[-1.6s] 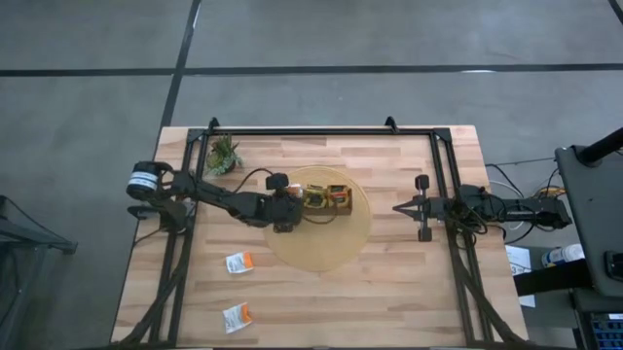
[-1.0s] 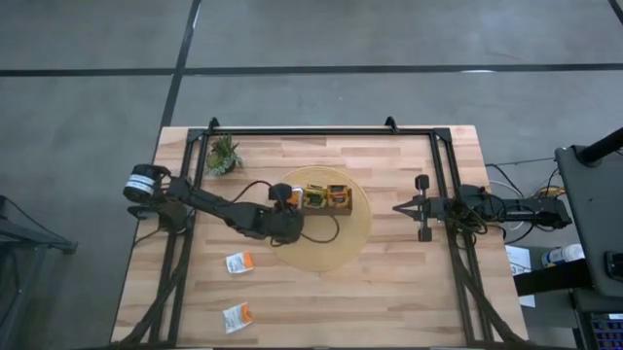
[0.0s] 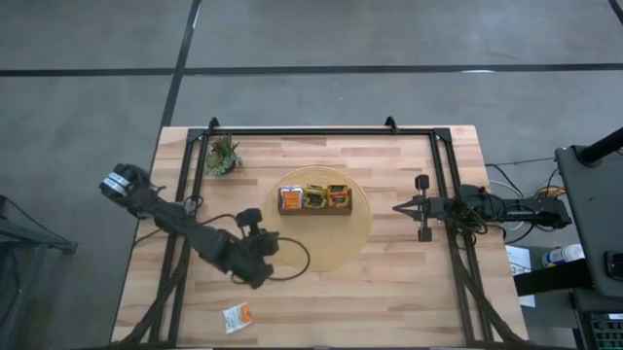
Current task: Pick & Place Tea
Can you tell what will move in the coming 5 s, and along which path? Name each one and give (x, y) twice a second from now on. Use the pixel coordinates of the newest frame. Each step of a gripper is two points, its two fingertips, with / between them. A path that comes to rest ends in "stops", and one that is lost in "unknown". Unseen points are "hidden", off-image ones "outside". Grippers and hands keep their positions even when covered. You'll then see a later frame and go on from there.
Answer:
robot's left gripper: (278, 232)/(278, 232) (259, 244)/(259, 244) (244, 258)/(244, 258) (231, 266)/(231, 266) (226, 267)/(226, 268) (219, 262)/(225, 267) (223, 267)/(230, 273) (231, 274)/(238, 279) (228, 276)/(236, 280) (233, 271)/(239, 274) (236, 269)/(236, 269)

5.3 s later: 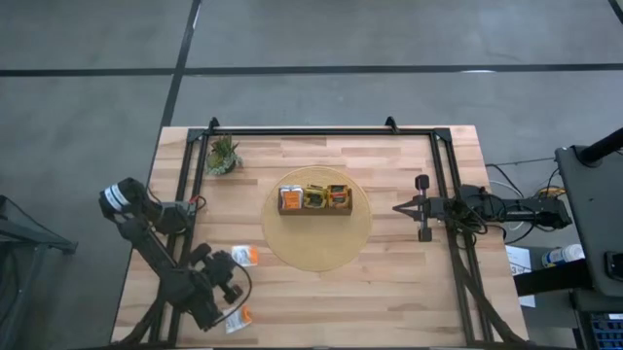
white and orange tea packet: (244, 256) (262, 241) (275, 222) (286, 206) (288, 202) (290, 199) stops
robot's left gripper: (236, 267)/(236, 267) (250, 248)/(250, 248) (268, 220)/(268, 220) (273, 201)/(273, 201) (280, 190)/(280, 190) (284, 197)/(284, 197) (284, 196)/(284, 196) (284, 200)/(281, 202) (284, 190)/(278, 196) (277, 210)/(275, 216) (292, 218)/(292, 218)

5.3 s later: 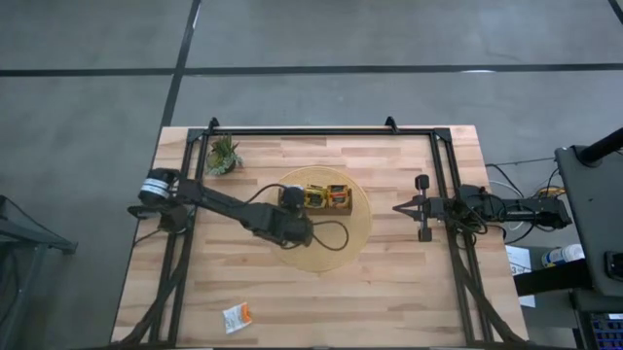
robot's left gripper: (297, 208)/(297, 208) (293, 193)/(293, 193) (294, 200)/(294, 201) (294, 206)/(294, 206) (294, 199)/(294, 199) (297, 219)/(297, 219) (292, 203)/(292, 203) (292, 220)/(292, 220) (289, 198)/(289, 198) (288, 207)/(288, 207) (266, 229)/(266, 229)

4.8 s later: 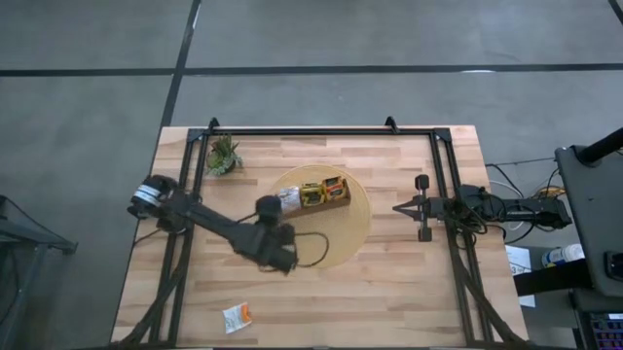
white and orange tea packet: (237, 317) (237, 317) hidden hidden hidden hidden hidden (287, 244) (292, 211) (290, 198) (291, 197)
robot's left gripper: (276, 211)/(276, 211) (254, 255)/(254, 255) (248, 300)/(248, 300) (250, 306)/(241, 317) (252, 308)/(243, 318) (247, 315)/(246, 315) (267, 282)/(267, 282) (290, 235)/(290, 235) (294, 201)/(294, 201) (290, 190)/(290, 190) (291, 189)/(291, 189)

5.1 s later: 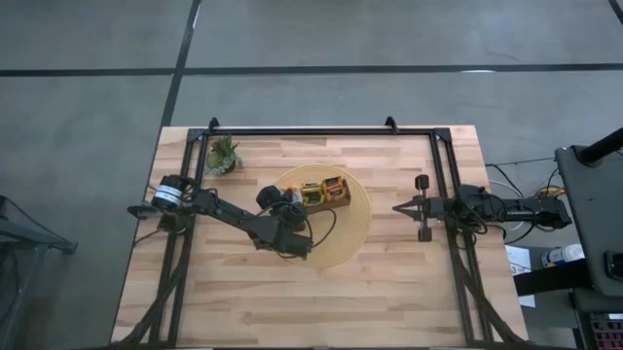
robot's left gripper: (291, 190)/(291, 190) (288, 191)/(288, 191) (286, 193)/(286, 193) (286, 195)/(288, 199) (290, 194)/(293, 202) (282, 191)/(284, 194) (270, 198)/(270, 198) (272, 210)/(272, 210) (270, 218)/(270, 218) (271, 206)/(271, 206) (262, 203)/(262, 203)

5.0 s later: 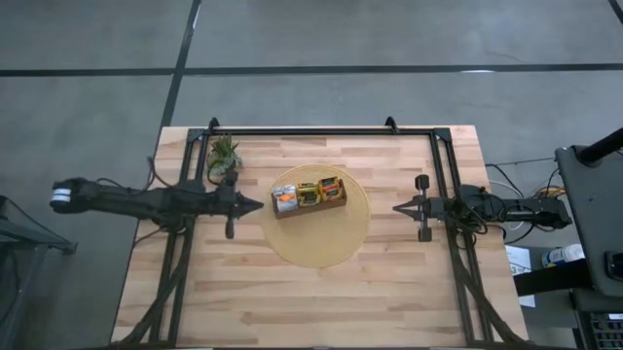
robot's left gripper: (262, 203)/(262, 203) (246, 198)/(246, 198) (236, 197)/(236, 197) (237, 199)/(237, 199) (242, 204)/(242, 204) stops

